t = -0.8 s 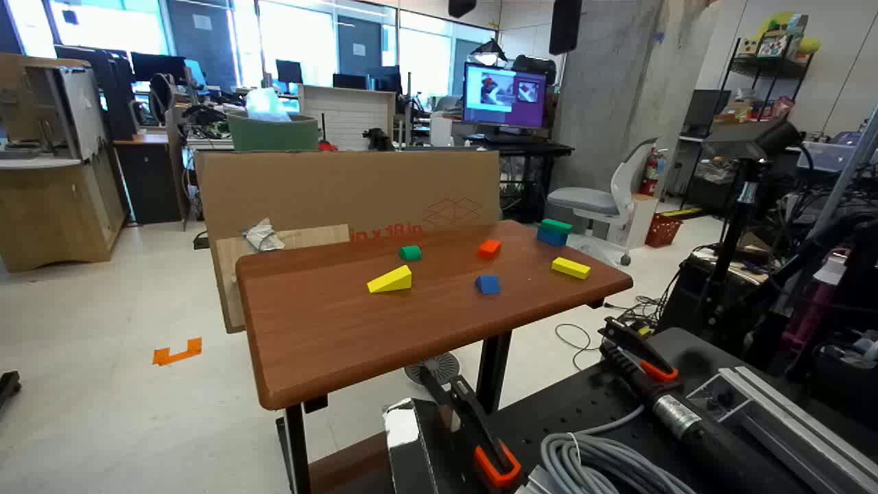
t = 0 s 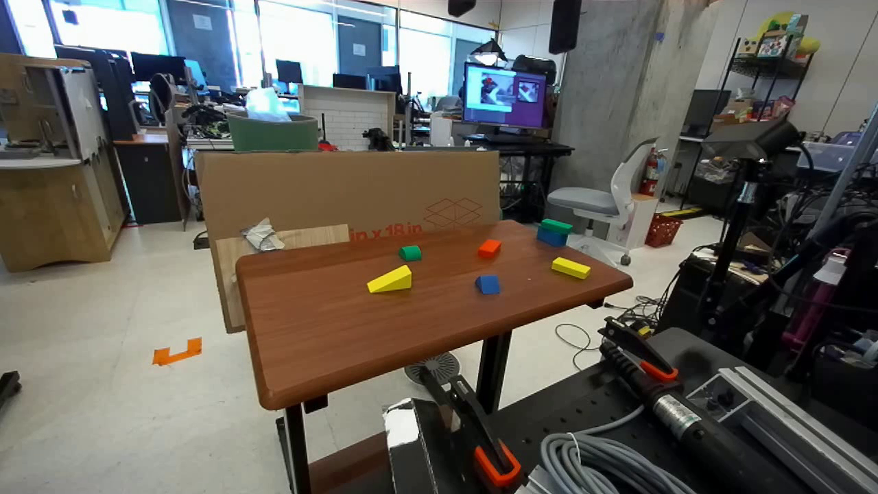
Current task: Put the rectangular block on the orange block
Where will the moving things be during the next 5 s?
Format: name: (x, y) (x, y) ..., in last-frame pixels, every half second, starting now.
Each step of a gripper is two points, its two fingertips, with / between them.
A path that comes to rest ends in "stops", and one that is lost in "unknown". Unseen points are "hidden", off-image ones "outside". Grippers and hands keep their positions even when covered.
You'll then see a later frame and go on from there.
yellow wedge block: (392, 280) (392, 280) (392, 280) (392, 280) (392, 280) (392, 280) (392, 280) (392, 279) (393, 275) (387, 270) (409, 243)
gripper: (561, 50)/(471, 16) (561, 52)/(471, 18) (527, 86)/(462, 66) (489, 138)/(458, 144) (425, 191)/(413, 212) (412, 231)/(417, 251) (394, 261)/(404, 281) (399, 274)/(404, 285) (401, 274)/(404, 280) (396, 269)/(395, 275) (410, 238)/(404, 242)

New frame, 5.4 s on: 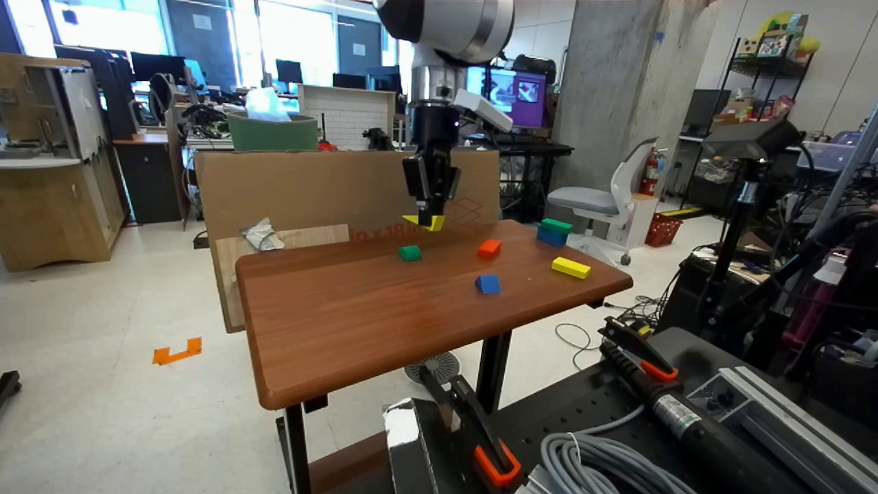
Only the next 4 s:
yellow wedge block: (427, 221) (459, 217) (475, 221) (490, 225) (499, 230) (492, 237) (486, 243) stops
gripper: (437, 225)/(427, 226) (468, 221)/(455, 221) (492, 226)/(477, 225) (508, 229)/(492, 228) (506, 233)/(491, 232) (500, 242)/(485, 242) (495, 245)/(474, 245) (494, 220)/(451, 220) (478, 198)/(432, 202)

